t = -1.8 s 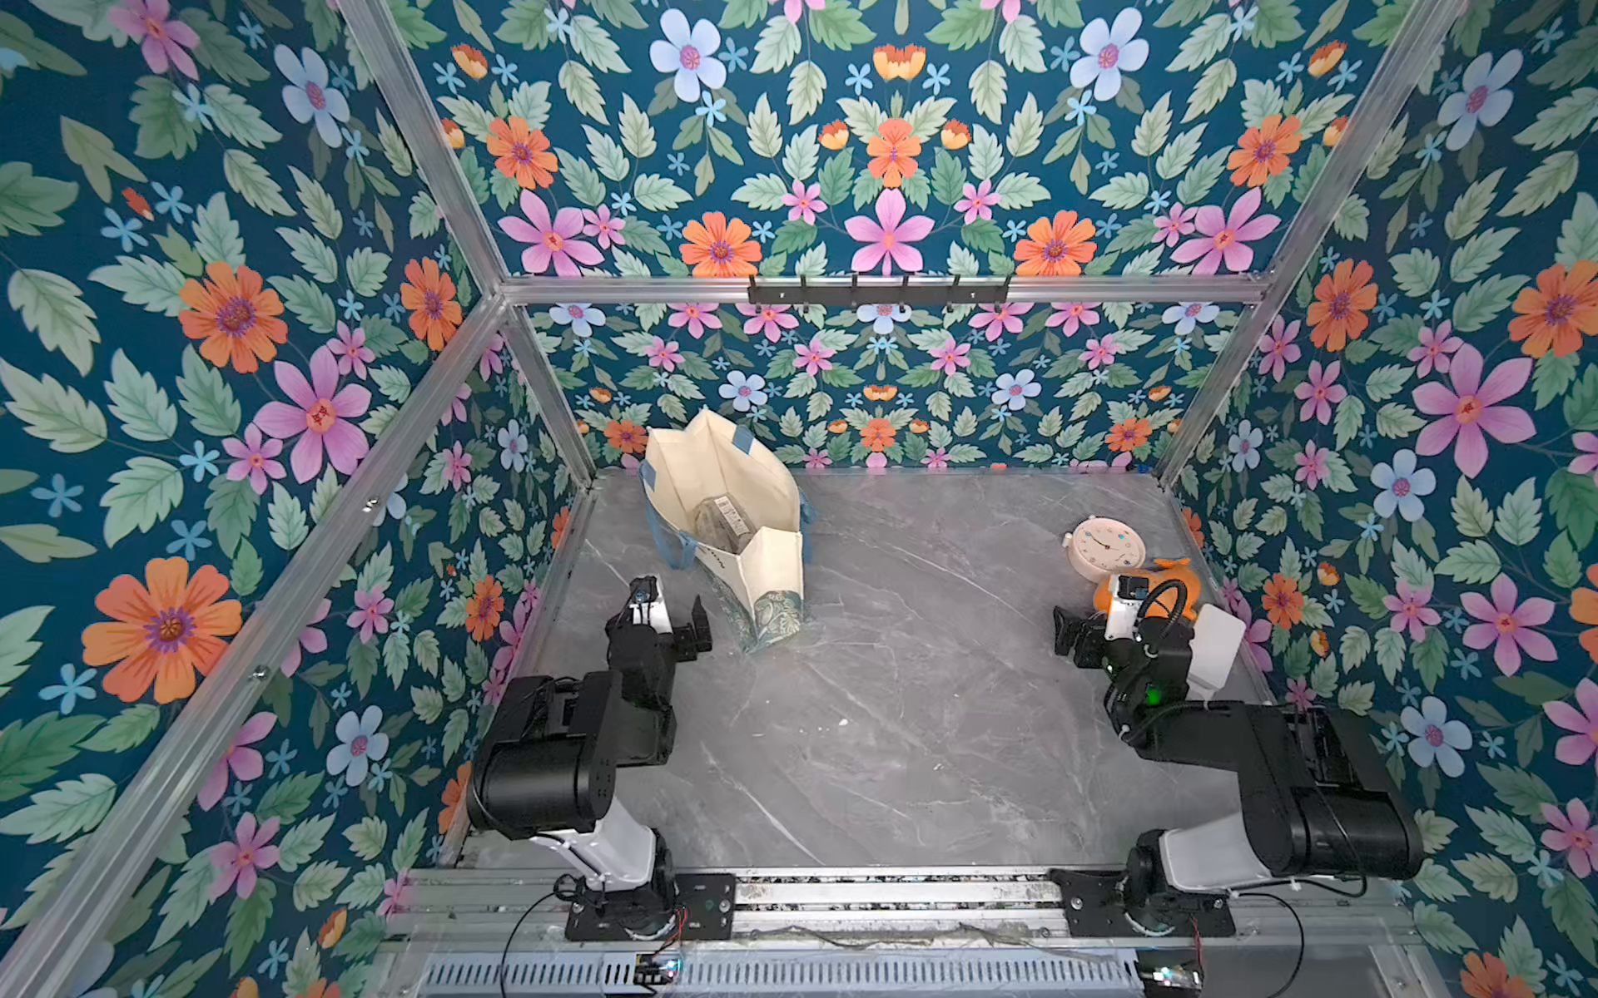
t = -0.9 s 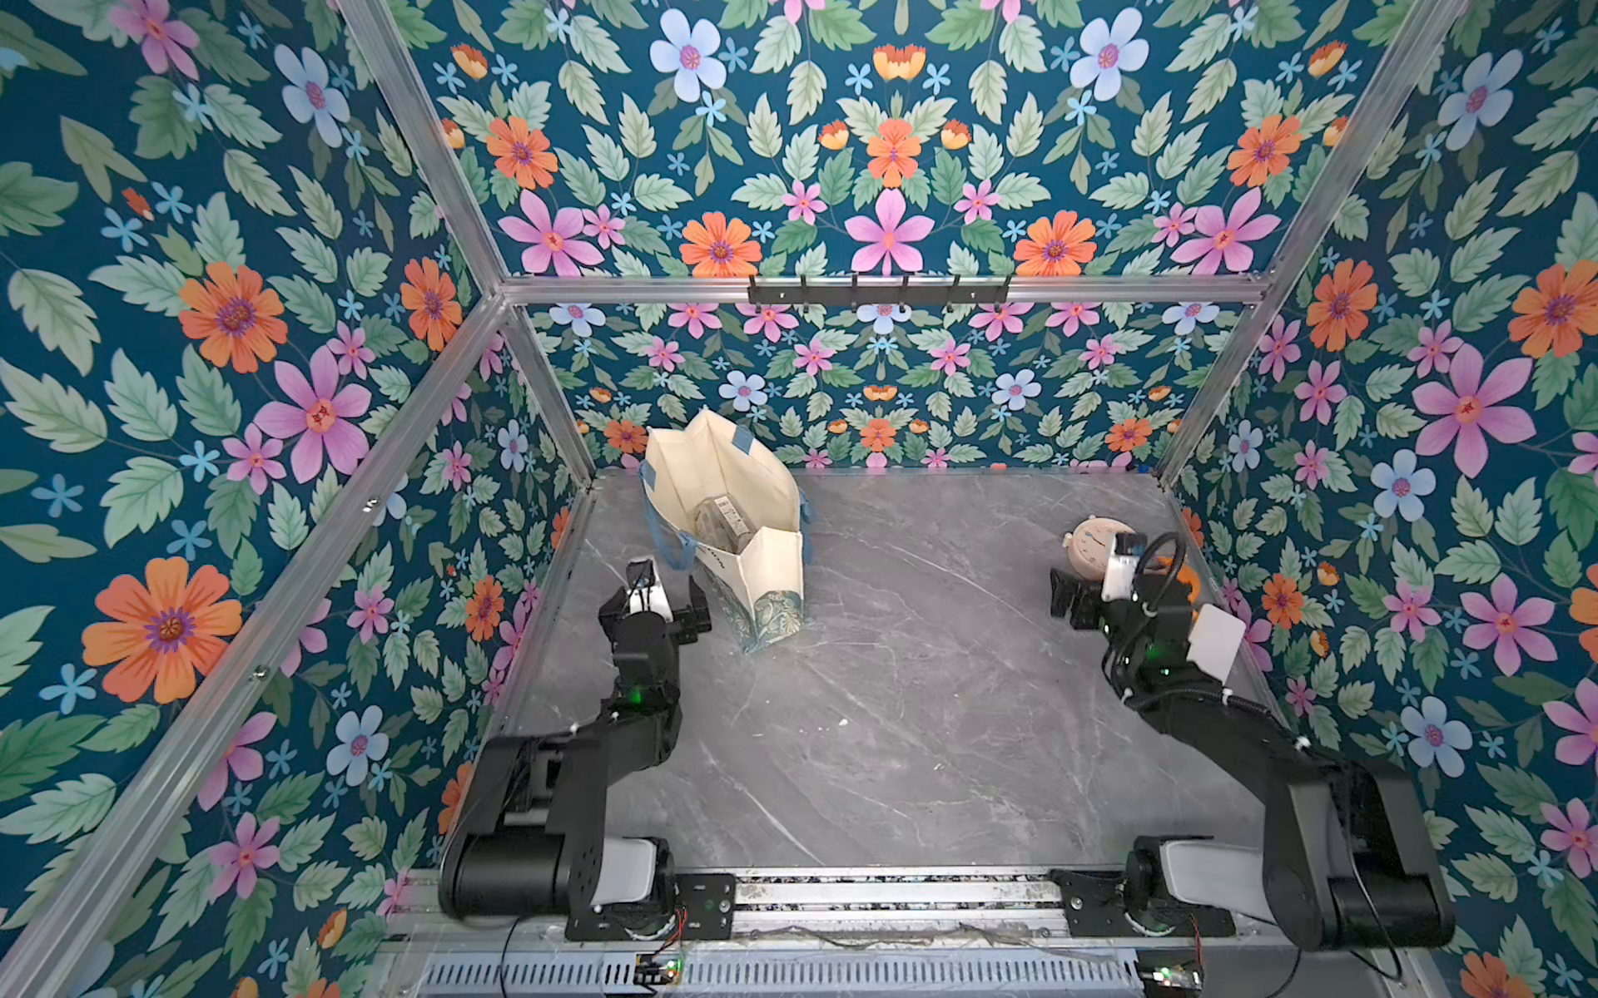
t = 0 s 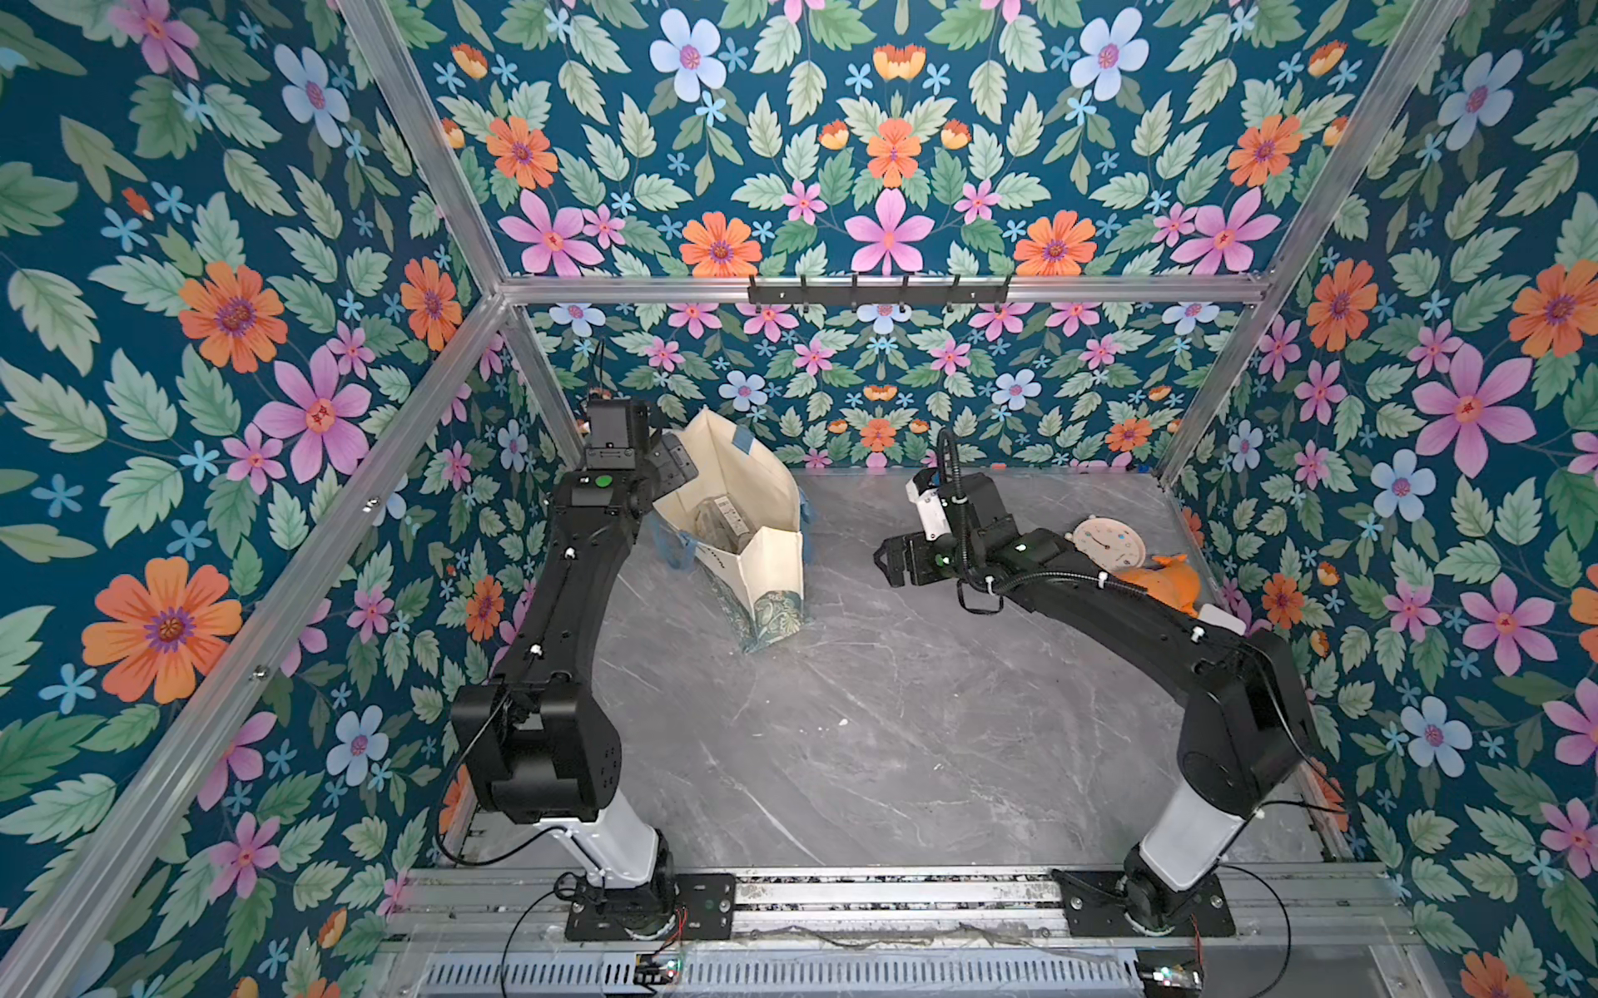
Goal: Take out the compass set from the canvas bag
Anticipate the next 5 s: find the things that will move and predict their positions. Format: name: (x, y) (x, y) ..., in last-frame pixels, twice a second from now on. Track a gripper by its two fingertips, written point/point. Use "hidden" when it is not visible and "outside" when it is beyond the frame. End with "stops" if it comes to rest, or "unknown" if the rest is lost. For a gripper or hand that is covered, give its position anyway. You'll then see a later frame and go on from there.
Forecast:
cream canvas bag with blue handles: (729, 529) (732, 526) (766, 537) (828, 570) (863, 594) (856, 596) (847, 595) (842, 584) (842, 561) (846, 560) (864, 588)
clear compass case with greenish contents: (724, 524) (724, 524) (752, 534) (811, 570) (843, 606) (832, 596) (835, 592) (833, 578) (824, 552) (819, 536) hidden
robot's left gripper: (622, 483)/(674, 453) (653, 510)/(678, 496) (711, 463)/(711, 463) (811, 493)/(812, 493) (827, 511)/(828, 511) (816, 497)/(836, 508) (757, 548)/(795, 566) (732, 548)/(785, 570) (771, 512)/(775, 514) (782, 502)/(785, 504) (819, 526)/(822, 528)
robot's right gripper: (877, 557)/(930, 545) (869, 572)/(921, 558) (883, 568)/(936, 554) (914, 593)/(964, 565) (910, 514)/(957, 478) (918, 512)/(920, 511) (927, 525)/(929, 524) (934, 528)/(936, 527) (933, 514)/(934, 514) (919, 515)/(920, 514) (924, 543)/(955, 535)

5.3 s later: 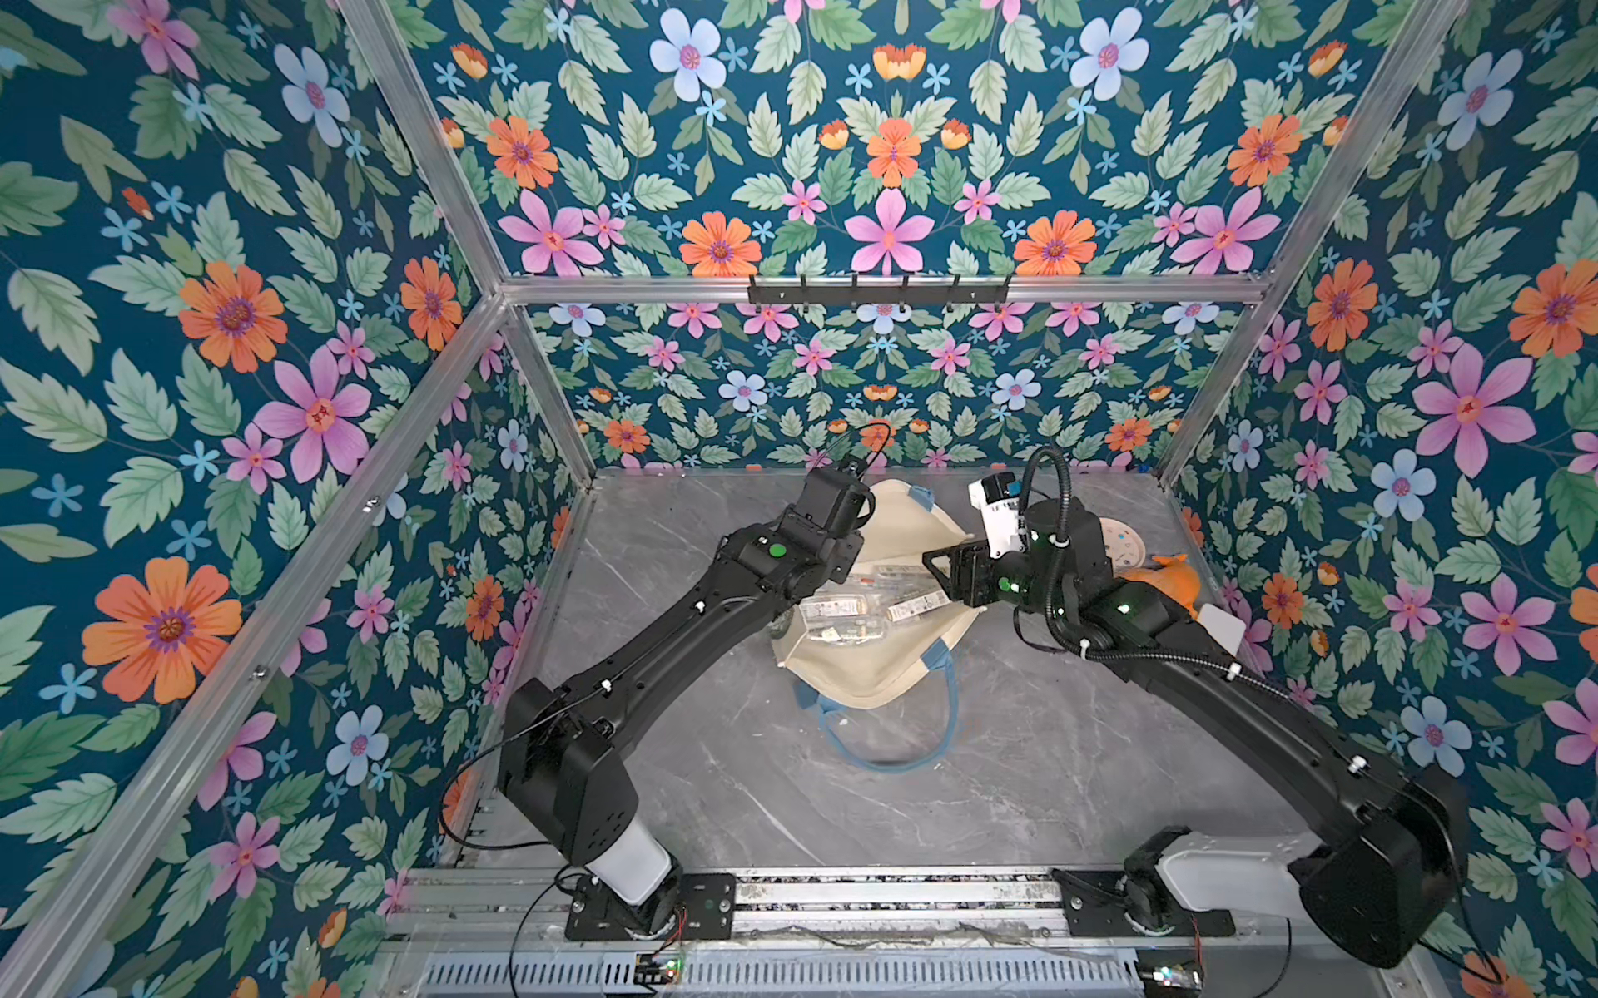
cream canvas bag with blue handles: (879, 599) (884, 607) (889, 615) (894, 624) (891, 629) (891, 629) (891, 629) (891, 629) (891, 629) (882, 626) (859, 618)
clear compass case with greenish contents: (861, 601) (867, 600) (873, 600) (879, 599) hidden hidden hidden hidden hidden hidden (884, 646)
robot's left gripper: (827, 528)/(831, 530) (833, 528)/(837, 530) (826, 531)/(830, 533) (832, 538)/(836, 540) (833, 542)/(836, 544) (835, 544)/(839, 546) (834, 545)/(838, 547) (832, 546)/(835, 548) (831, 546)/(835, 549) (829, 534)/(833, 536) (793, 537)/(797, 538)
robot's right gripper: (924, 556)/(957, 549) (936, 575)/(972, 555) (887, 669)/(903, 649) (872, 720)/(889, 701) (851, 666)/(874, 635) (858, 676)/(884, 644) (855, 672)/(871, 654) (851, 671)/(865, 656) (854, 673)/(866, 660) (866, 673)/(873, 666) (874, 691)/(882, 683)

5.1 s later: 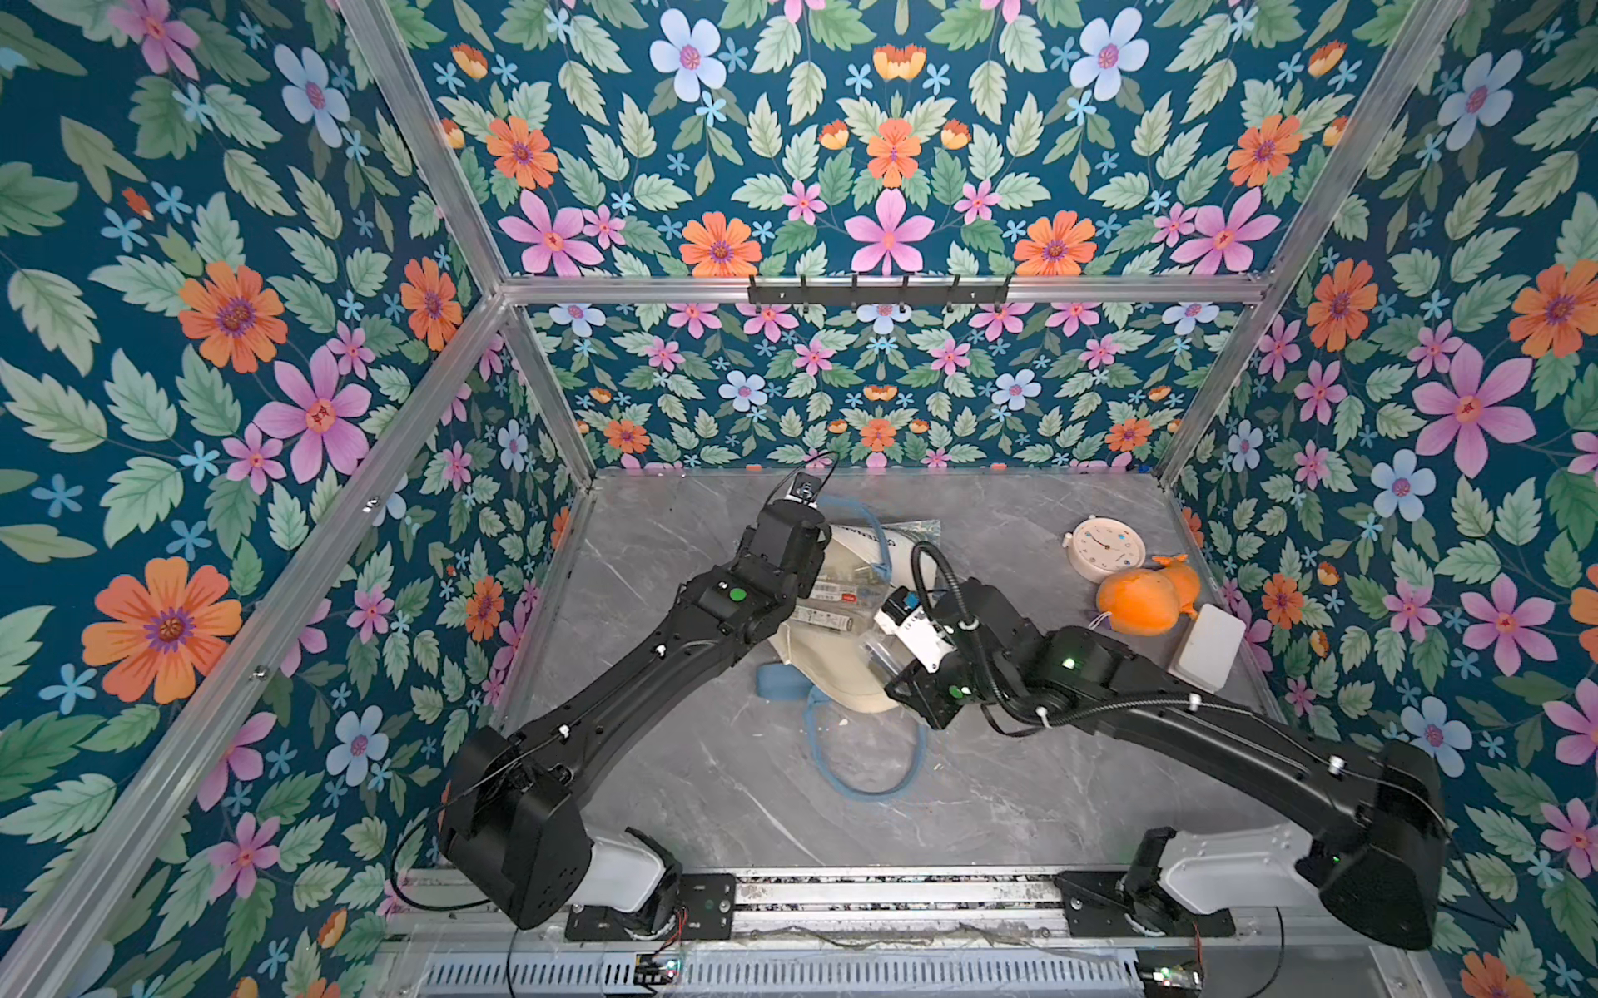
clear compass case with greenish contents: (884, 646) (938, 628) (964, 615) stops
robot's right gripper: (887, 691)/(895, 683) (961, 644)/(971, 643) (949, 624)/(957, 626) (948, 624)/(960, 628) (950, 617)/(977, 624) (947, 615)/(977, 620) (951, 614)/(976, 620) (953, 620)/(985, 626) (924, 619)/(950, 595) (870, 554)/(878, 543) (871, 554)/(874, 550)

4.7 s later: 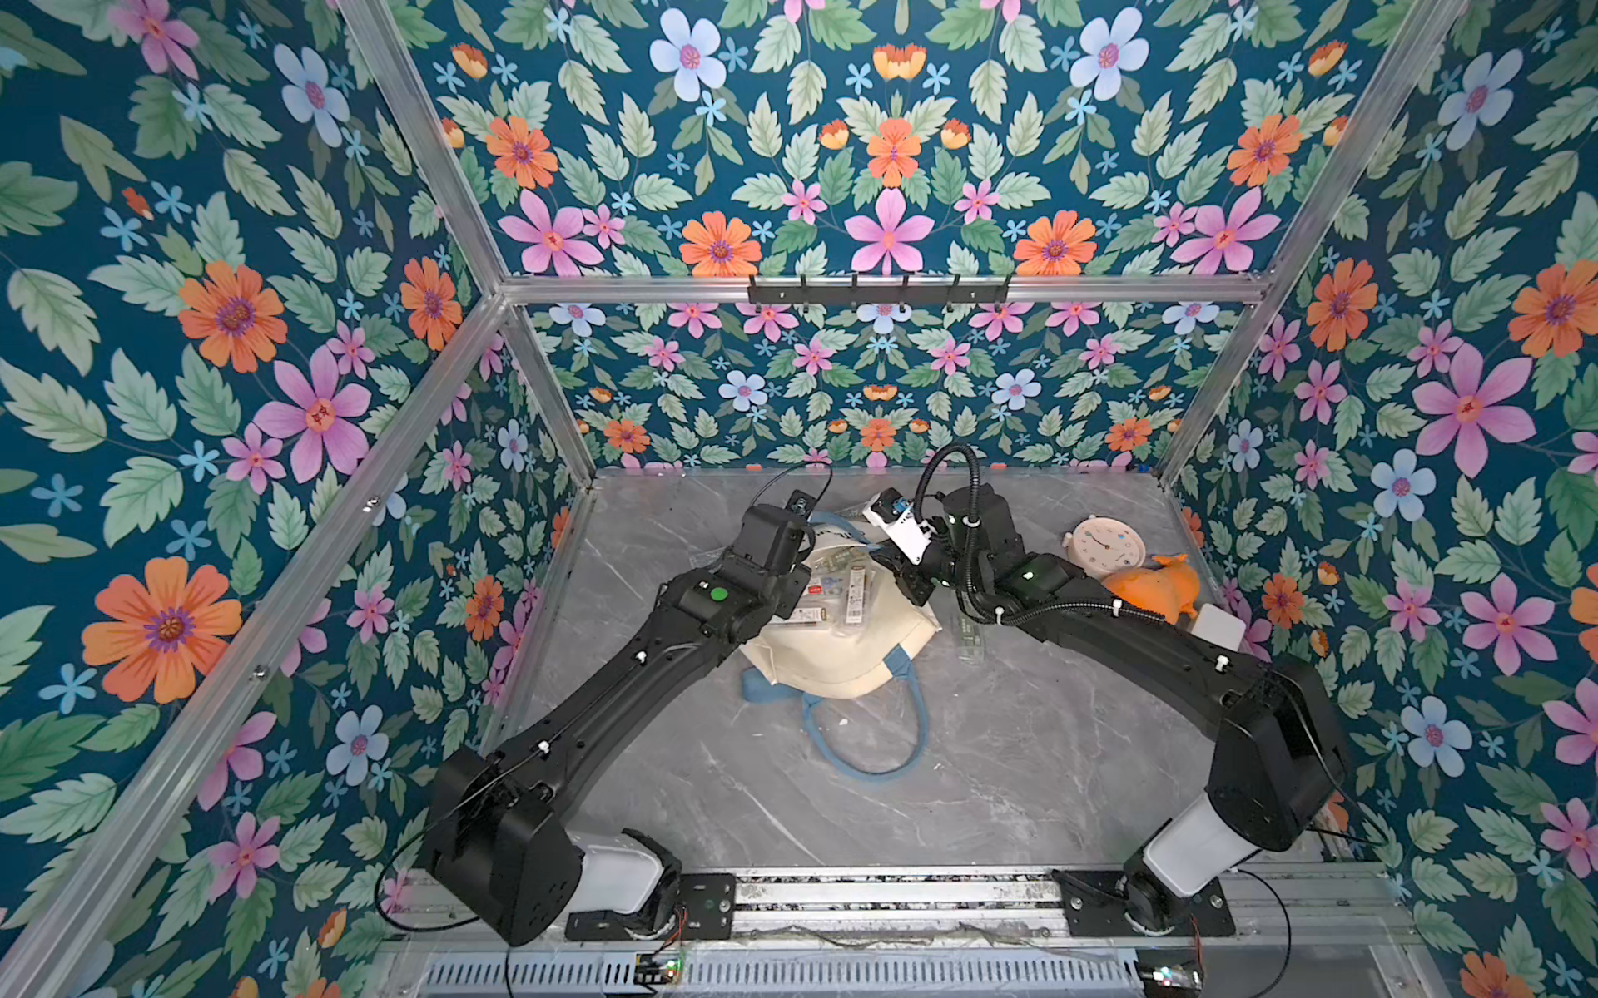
clear compass case with white label: (819, 586) (823, 588) (824, 589) (824, 589) hidden hidden hidden (831, 606) (842, 643) (943, 638) (993, 608)
robot's left gripper: (760, 552)/(793, 569) (772, 532)/(799, 547) (789, 537)/(790, 537) (799, 539)/(800, 539) stops
robot's right gripper: (873, 554)/(876, 548) (869, 555)/(873, 551) (872, 593)/(893, 568) (837, 633)/(857, 624) (843, 614)/(873, 611) (849, 618)/(880, 616) (853, 617)/(877, 615) (849, 620)/(874, 616) (837, 674)/(861, 666) (934, 696)/(960, 687) (1000, 628)/(1022, 632)

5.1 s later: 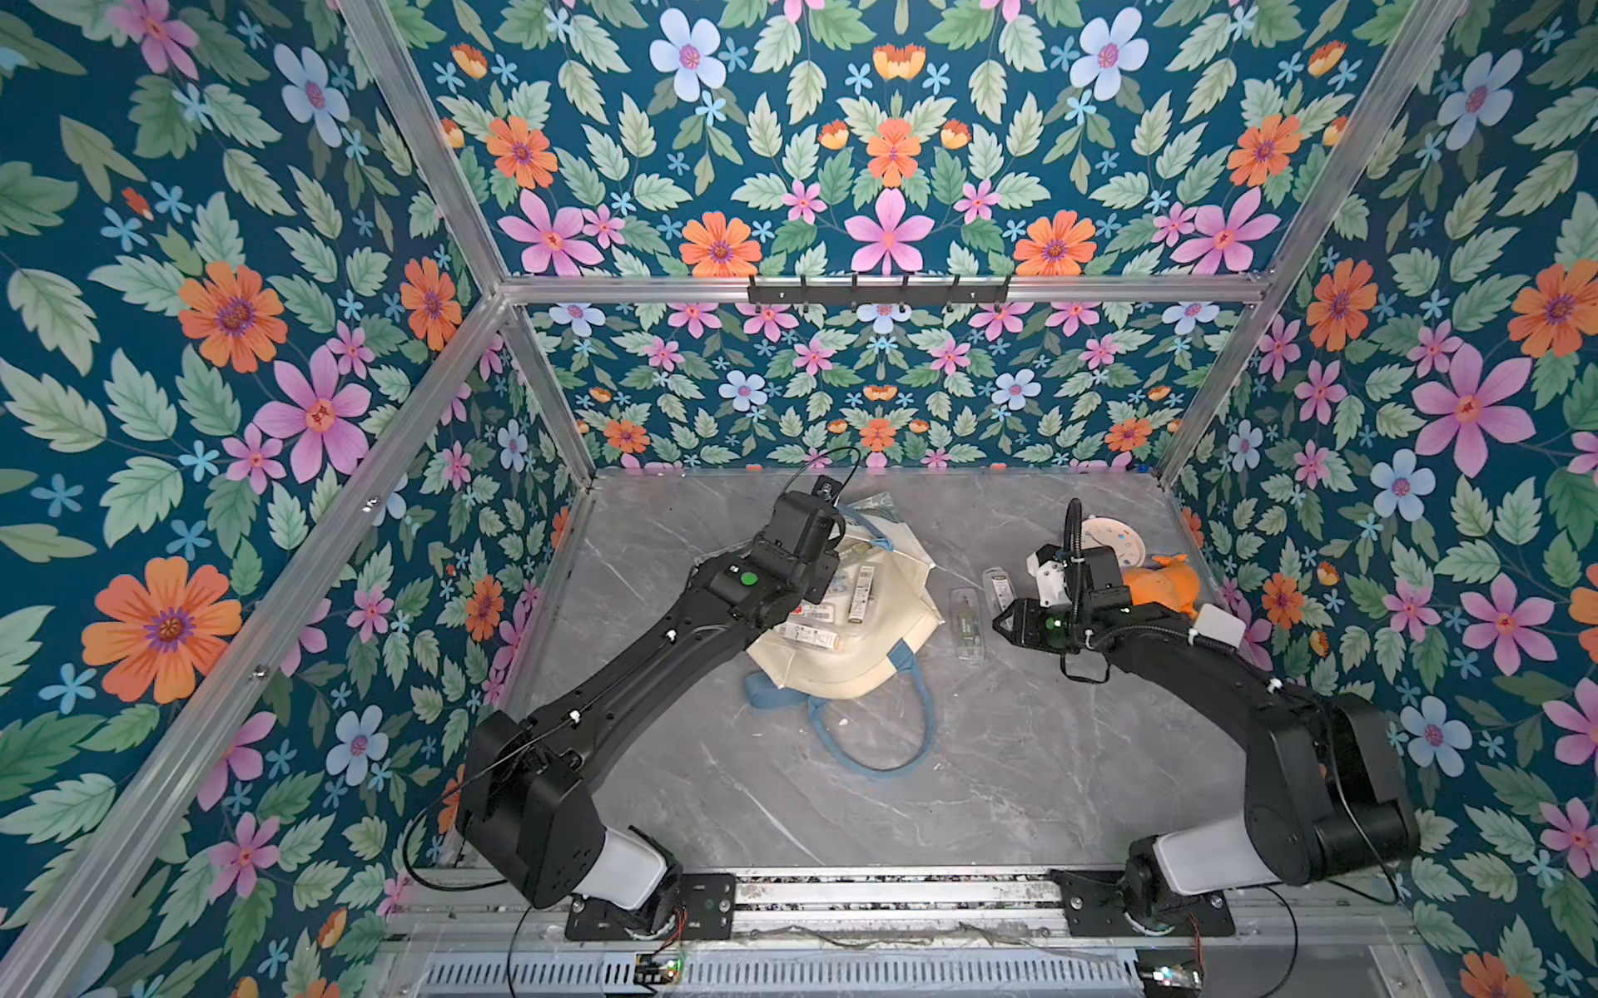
robot's right gripper: (995, 624)/(1017, 629) (994, 629)/(1015, 635) (993, 636)/(1014, 642) (990, 641)/(1010, 647) (986, 636)/(1011, 644) (990, 626)/(1016, 634) (934, 691)/(956, 673) (843, 689)/(852, 662) (828, 668)/(836, 638) (813, 667)/(823, 629) (808, 660)/(817, 624)

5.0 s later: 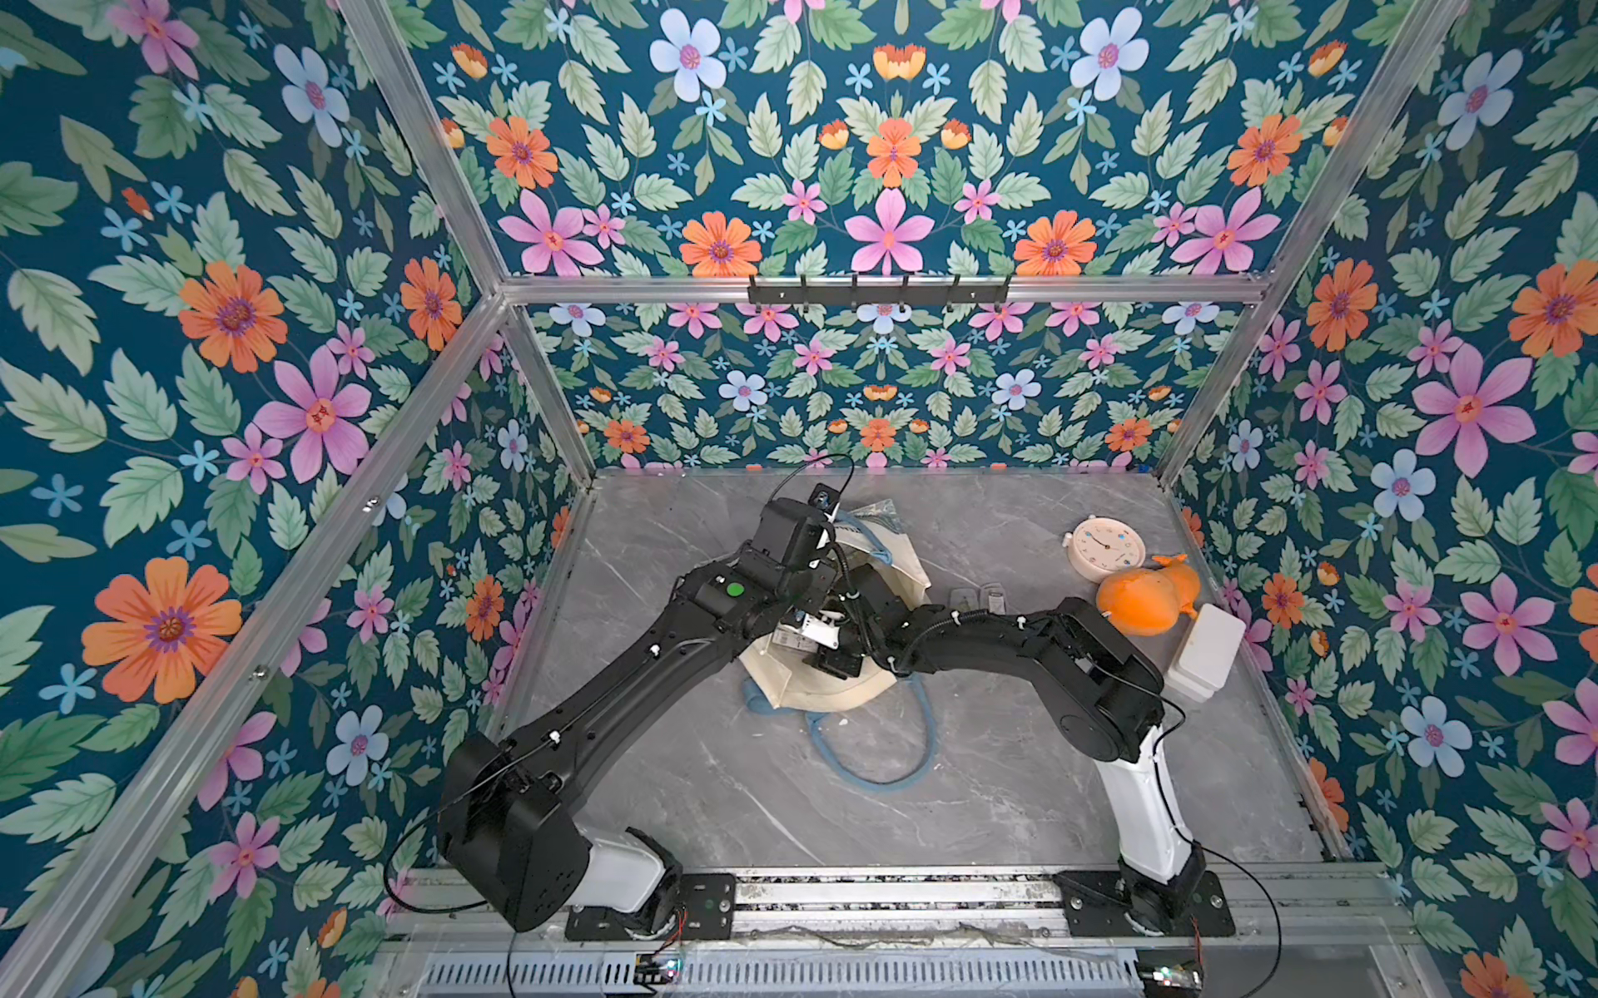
clear plastic compass case: (804, 641) (804, 649) (807, 650) (807, 653) (825, 656) (853, 676) (928, 658) (1023, 616) stops
robot's right gripper: (808, 660)/(818, 624) (808, 669)/(815, 636) (816, 685)/(829, 655) (811, 679)/(827, 656) (835, 684)/(850, 665) (850, 708)/(868, 687) (908, 695)/(931, 677) (1011, 618)/(1039, 616) stops

